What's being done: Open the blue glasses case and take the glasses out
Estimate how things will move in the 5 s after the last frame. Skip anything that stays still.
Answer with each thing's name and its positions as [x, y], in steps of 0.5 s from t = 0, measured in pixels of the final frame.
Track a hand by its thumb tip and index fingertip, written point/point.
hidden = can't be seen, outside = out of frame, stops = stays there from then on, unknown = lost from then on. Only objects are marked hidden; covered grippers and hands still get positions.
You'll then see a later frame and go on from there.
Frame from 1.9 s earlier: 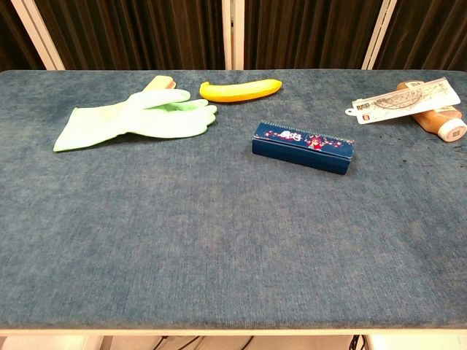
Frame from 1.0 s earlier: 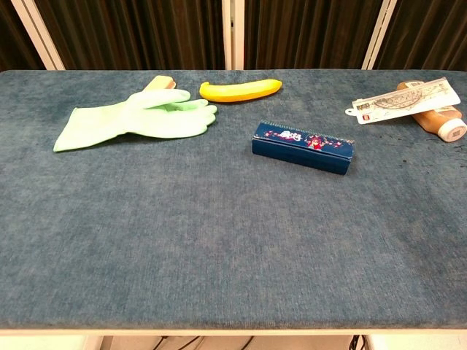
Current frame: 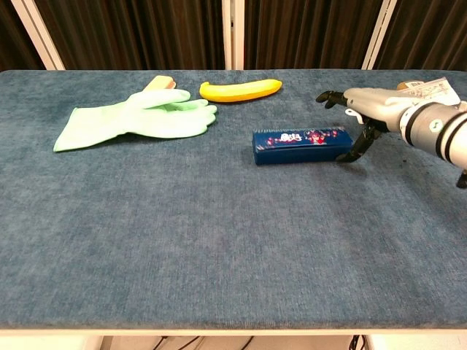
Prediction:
blue glasses case: [303, 146] [301, 146] [301, 146] [301, 146] [305, 149] [335, 159] [328, 163] [328, 163] [316, 162] [287, 158] [287, 146]
wire-framed glasses: hidden hidden hidden hidden hidden [334, 174] [333, 174] [333, 174] hidden [267, 159] [266, 146]
five-fingered robot hand: [337, 159]/[317, 101] [327, 152]/[299, 96] [304, 151]/[278, 112] [304, 149]/[281, 122] [306, 144]/[288, 133] [329, 139]/[313, 125] [312, 124]/[283, 88] [390, 156]/[351, 93] [369, 179]/[321, 113] [271, 194]/[217, 125] [260, 176]/[220, 122]

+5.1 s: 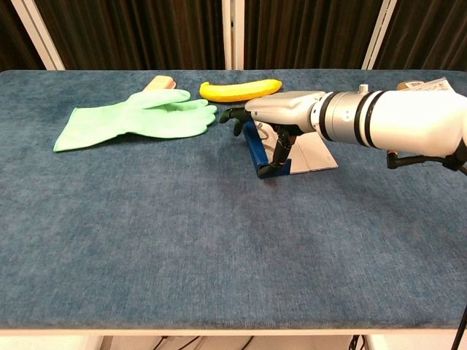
blue glasses case: [287, 144] [286, 141] [286, 141] [307, 152] [328, 169] [333, 179] [333, 179] [333, 179] [328, 172] [277, 152] [260, 146]
wire-framed glasses: [266, 144] [267, 141] [267, 141] [286, 146] [308, 156] [313, 163] [313, 163] [313, 163] [309, 155] [267, 141] [266, 151]
five-fingered robot hand: [258, 173]/[220, 122] [250, 167]/[209, 114] [241, 125]/[210, 101] [280, 127]/[251, 103] [315, 139]/[282, 114] [314, 148]/[280, 126] [315, 152]/[293, 144] [313, 150]/[296, 144] [306, 141]/[293, 137] [264, 124]/[253, 115] [247, 114]/[237, 100]

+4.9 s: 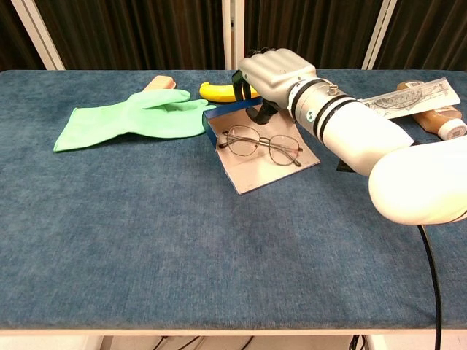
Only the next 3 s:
blue glasses case: [259, 144] [263, 155] stops
wire-framed glasses: [262, 147] [280, 169] [280, 169] [280, 169] [281, 169] [261, 171] [215, 197]
five-fingered robot hand: [247, 110]/[239, 101] [247, 130]/[225, 97] [284, 142]/[264, 121] [287, 168]/[274, 153] [280, 168]/[274, 160] [261, 167]/[257, 163] [224, 191]/[198, 175]

